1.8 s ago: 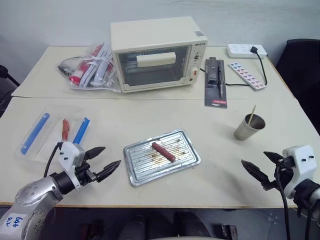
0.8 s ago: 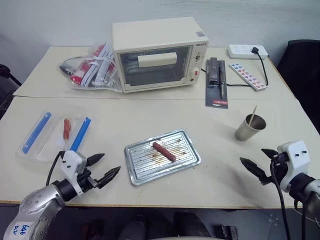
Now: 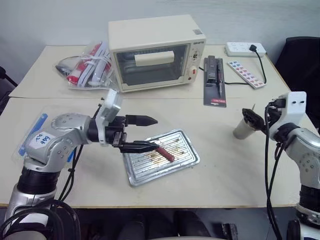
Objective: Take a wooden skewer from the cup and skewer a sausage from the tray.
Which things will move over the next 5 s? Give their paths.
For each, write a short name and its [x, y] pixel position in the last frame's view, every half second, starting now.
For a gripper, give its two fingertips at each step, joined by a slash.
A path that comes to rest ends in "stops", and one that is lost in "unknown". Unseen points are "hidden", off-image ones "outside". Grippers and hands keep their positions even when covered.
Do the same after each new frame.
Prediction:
wooden skewer: [249, 120] [249, 120] [253, 114] [212, 101] [192, 101] [182, 105] [179, 104] [177, 105] [178, 105] [179, 104] [178, 102]
red sausage: [163, 152] [163, 152] [163, 151] [162, 151] [157, 151] [156, 151] [156, 151] stops
left gripper: [158, 122]/[159, 146] [164, 119]/[166, 144] [168, 117]/[169, 143] [167, 110]/[174, 133] [168, 108]/[179, 129] [172, 104]/[185, 123] [170, 105]/[182, 120] [172, 107]/[182, 118] [173, 105]/[180, 112] [174, 104]/[178, 108] [175, 104]/[177, 106]
right gripper: [242, 109]/[260, 106] [245, 107]/[254, 105] [255, 94]/[259, 92] [218, 79]/[222, 78] [203, 81]/[206, 79] [192, 87]/[195, 86] [189, 86]/[192, 85] [187, 86]/[189, 85] [188, 87]/[190, 85] [189, 86]/[191, 84] [190, 84]/[193, 83]

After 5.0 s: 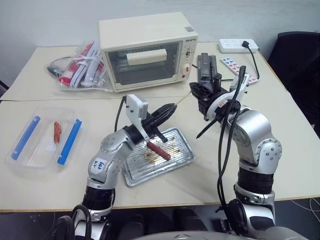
wooden skewer: [178, 102] [151, 114] [123, 126] [105, 131] [104, 129] [106, 127] [106, 128] [136, 140] [154, 147] [154, 150] [157, 153]
red sausage: [158, 151] [160, 151] [161, 151] [162, 151] [161, 152] [159, 151] [163, 149] [180, 154] [192, 158] stops
left gripper: [175, 104]/[177, 106] [145, 115]/[146, 117] [114, 127]/[115, 129] [94, 132]/[95, 135] [93, 130]/[94, 133] [94, 128]/[95, 131] [97, 129]/[98, 132] [122, 137]/[122, 141] [137, 143]/[136, 146] [137, 146]/[136, 150] [140, 149]/[139, 153]
right gripper: [190, 84]/[193, 83] [177, 112]/[181, 107] [165, 139]/[170, 131] [157, 158]/[163, 148] [160, 157]/[164, 148] [159, 156]/[163, 148] [162, 152]/[166, 145] [181, 159]/[184, 150] [194, 164]/[195, 154] stops

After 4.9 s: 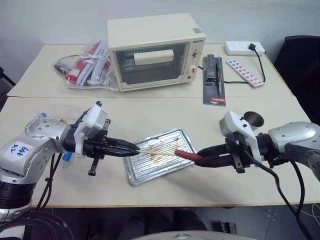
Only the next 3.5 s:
wooden skewer: [157, 153] [156, 151] [155, 149] [159, 155] [163, 156] [128, 150] [82, 141] [62, 145]
red sausage: [193, 157] [192, 157] [192, 156] [189, 159] [187, 161] [148, 148] [100, 133] [76, 130]
left gripper: [141, 149]/[139, 153] [140, 147]/[139, 151] [139, 145]/[138, 149] [143, 150]/[141, 154] [147, 151]/[146, 155] [114, 148]/[115, 151] [73, 144]/[75, 146] [38, 140]/[46, 142]
right gripper: [194, 164]/[196, 154] [194, 163]/[196, 153] [194, 162]/[195, 152] [191, 165]/[193, 155] [190, 172]/[190, 156] [187, 162]/[187, 142] [183, 148]/[185, 125] [178, 136]/[182, 112]

